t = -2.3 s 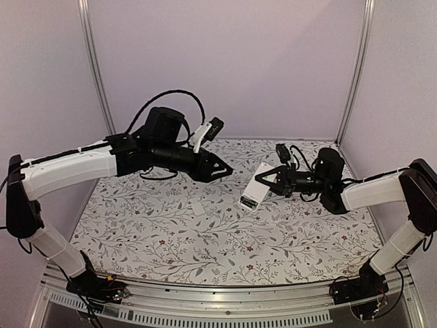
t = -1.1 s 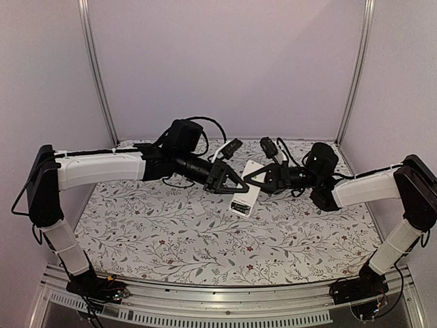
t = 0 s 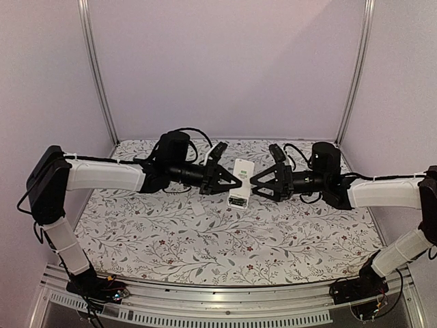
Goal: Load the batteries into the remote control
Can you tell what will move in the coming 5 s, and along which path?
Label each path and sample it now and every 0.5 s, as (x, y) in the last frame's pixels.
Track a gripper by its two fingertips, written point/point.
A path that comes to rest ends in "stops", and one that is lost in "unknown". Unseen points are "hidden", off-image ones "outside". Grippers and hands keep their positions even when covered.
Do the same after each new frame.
robot's right gripper: (251, 182)/(253, 191) (238, 193)/(245, 199) (233, 195)/(240, 200) (232, 194)/(239, 200) (232, 194)/(237, 198) (236, 192)/(239, 195) (238, 192)/(241, 196) (236, 193)/(240, 196) (234, 192)/(237, 194) (235, 196)/(239, 197) (241, 192)/(249, 193)

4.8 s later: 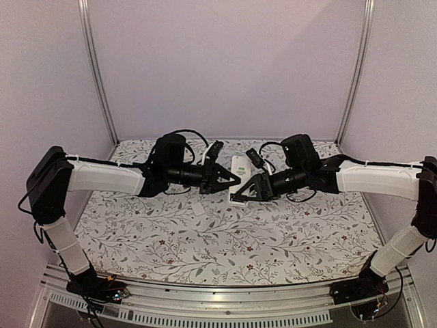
white remote control: (240, 180) (242, 180) (247, 184) (248, 191) (252, 196) (249, 196) (247, 197) (246, 197) (241, 218) (238, 224) (237, 225)
robot's left gripper: (238, 183)/(239, 181) (240, 183)/(241, 182) (247, 186)/(247, 185) (241, 188)/(244, 187) (201, 180)/(218, 190) (232, 189)/(251, 203) (239, 196)/(252, 206) (240, 199)/(250, 207) (234, 215)/(240, 227) (232, 220)/(236, 234) (215, 203)/(223, 225)
robot's right gripper: (236, 197)/(243, 198) (253, 176)/(257, 180) (252, 171)/(253, 175) (253, 178)/(253, 180) (258, 187)/(260, 189) (253, 189)/(254, 191) (251, 191)/(252, 193) (250, 191)/(252, 194) (266, 195)/(273, 204) (271, 195)/(279, 204) (272, 195)/(280, 204)

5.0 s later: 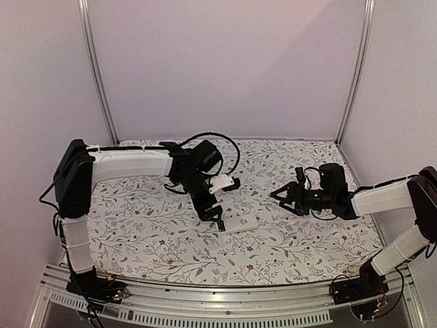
white battery cover: (198, 208) (198, 208) (198, 209) (200, 212) (205, 220) (215, 225) (218, 225) (220, 226) (219, 226) stops
robot's left gripper: (210, 199)/(219, 220) (187, 191)/(197, 211) (191, 201)/(199, 218) (195, 205)/(201, 217) (201, 217)/(205, 229) (214, 217)/(216, 230) (219, 217)/(222, 230) (219, 218)/(221, 234) (214, 217)/(217, 236) (214, 212)/(215, 232) (214, 220)/(214, 235)

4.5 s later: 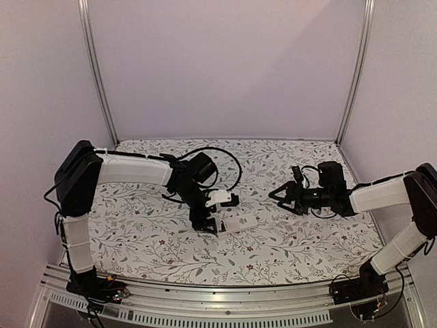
robot's left gripper: (214, 212)/(215, 232) (214, 220)/(214, 235) (212, 222)/(213, 238) (212, 222)/(213, 235) (215, 222)/(217, 234) (217, 222)/(219, 234) (215, 223)/(219, 234) (215, 220)/(220, 236) (213, 211)/(221, 233) (201, 177)/(217, 200) (203, 202)/(220, 217)
robot's right gripper: (270, 195)/(279, 204) (270, 196)/(278, 205) (270, 196)/(278, 205) (270, 196)/(278, 205) (271, 196)/(276, 203) (260, 206)/(263, 211) (259, 204)/(262, 209) (260, 204)/(263, 209) (262, 203)/(266, 209) (268, 199)/(273, 204) (270, 201)/(277, 205)

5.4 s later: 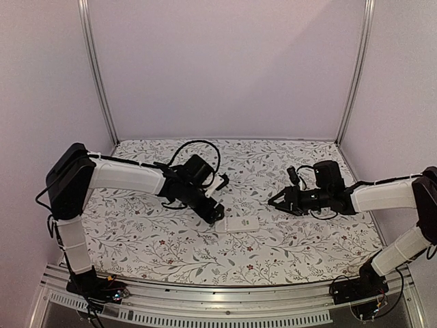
robot's left gripper: (206, 204)/(223, 218) (208, 208)/(224, 221) (208, 194)/(222, 202) (207, 219)/(217, 223) (211, 225)/(220, 228) (217, 226)/(222, 228) (218, 226)/(223, 227) (215, 222)/(231, 232) (227, 208)/(238, 229) (233, 213)/(238, 232) (234, 219)/(237, 231)
robot's right gripper: (269, 202)/(276, 206) (269, 203)/(276, 207) (266, 203)/(272, 207) (257, 212)/(262, 215) (255, 221)/(261, 224) (255, 226)/(259, 227) (256, 227)/(259, 228) (256, 217)/(264, 221) (277, 191)/(290, 195) (303, 171)/(323, 173) (298, 176)/(315, 176)

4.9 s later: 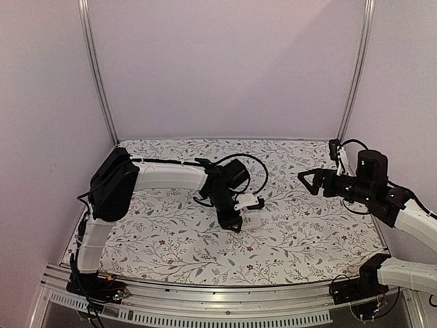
white remote control: (240, 222) (245, 192) (248, 172) (248, 167) (250, 167) (250, 172) (249, 198) (249, 224) (248, 232) stops
robot's left gripper: (235, 218)/(238, 230) (241, 179)/(243, 190) (247, 171)/(243, 182) (249, 168)/(244, 179) (250, 169)/(247, 179) (235, 161)/(238, 176) (181, 149)/(201, 153) (175, 157)/(197, 159) (176, 162)/(197, 165) stops
robot's right gripper: (299, 175)/(316, 175) (285, 176)/(294, 172) (268, 174)/(265, 161) (255, 170)/(252, 156) (252, 165)/(253, 156) (251, 166)/(254, 160) (242, 188)/(252, 184) (235, 223)/(246, 214) (236, 230)/(246, 220) (228, 233)/(243, 221) (256, 211)/(274, 199)

